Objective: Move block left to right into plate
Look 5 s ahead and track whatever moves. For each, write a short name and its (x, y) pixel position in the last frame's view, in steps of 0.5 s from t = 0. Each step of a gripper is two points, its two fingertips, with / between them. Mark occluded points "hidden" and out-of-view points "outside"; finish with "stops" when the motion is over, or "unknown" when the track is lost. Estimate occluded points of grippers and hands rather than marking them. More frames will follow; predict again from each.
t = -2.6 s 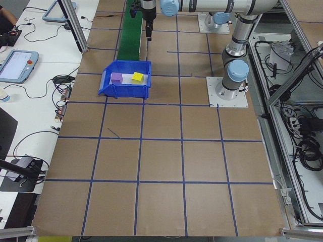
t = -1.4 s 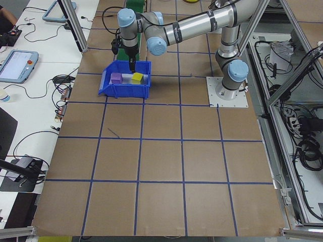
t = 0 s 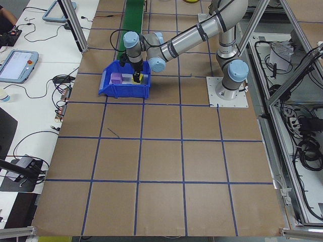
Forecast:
yellow block: (137, 79) (134, 64) (131, 50) (128, 39) (127, 44) (126, 50) (127, 50) (127, 47) (127, 44) (128, 41) (128, 38)
robot's left gripper: (138, 82)/(141, 71) (139, 82)/(140, 78) (132, 67)/(133, 64) (128, 39)/(130, 36) (127, 46)/(129, 43) (126, 54)/(129, 44) (124, 52)/(128, 42) (120, 50)/(123, 41) (116, 62)/(118, 52) (114, 73)/(116, 63) (114, 79)/(117, 69)

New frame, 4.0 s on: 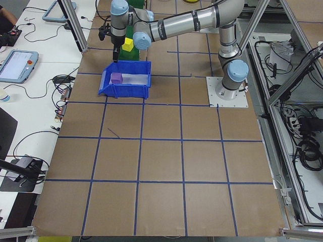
yellow block: (127, 44) (128, 41) (128, 38) (129, 35) (129, 33) (130, 30) (130, 29) hidden hidden (131, 20) (131, 18)
purple block: (117, 79) (117, 79) (117, 79) (117, 79) (118, 67) (121, 53) (124, 45) (128, 51) (130, 52) (130, 49) (130, 45)
robot's left gripper: (116, 61)/(119, 51) (114, 73)/(116, 63) (114, 79)/(116, 69) (116, 81)/(117, 75) (115, 73)/(115, 70) (116, 47)/(117, 44) (126, 48)/(126, 45) (130, 56)/(132, 46) (125, 52)/(128, 42) (134, 40)/(136, 31) (144, 41)/(145, 32)

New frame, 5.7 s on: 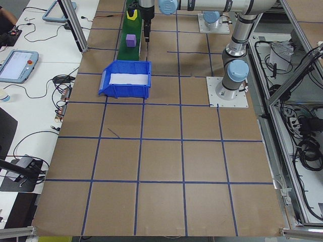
purple block: (131, 40) (131, 37) (132, 34) (132, 32) (132, 29) (133, 26) (133, 24) (133, 21) (134, 19) (134, 16) (135, 14)
robot's right gripper: outside (130, 2)/(134, 2) (131, 5)/(135, 4) (131, 8)/(135, 6) (133, 8)/(135, 7) outside outside outside outside outside outside

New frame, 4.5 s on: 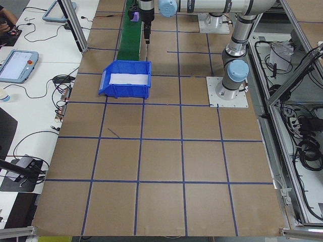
purple block: (134, 16) (135, 14) (135, 12) (135, 9) (135, 7) (136, 5) (136, 4) hidden hidden hidden hidden
robot's right gripper: outside outside outside outside outside (134, 0)/outside (134, 5)/(136, 3) outside outside outside outside

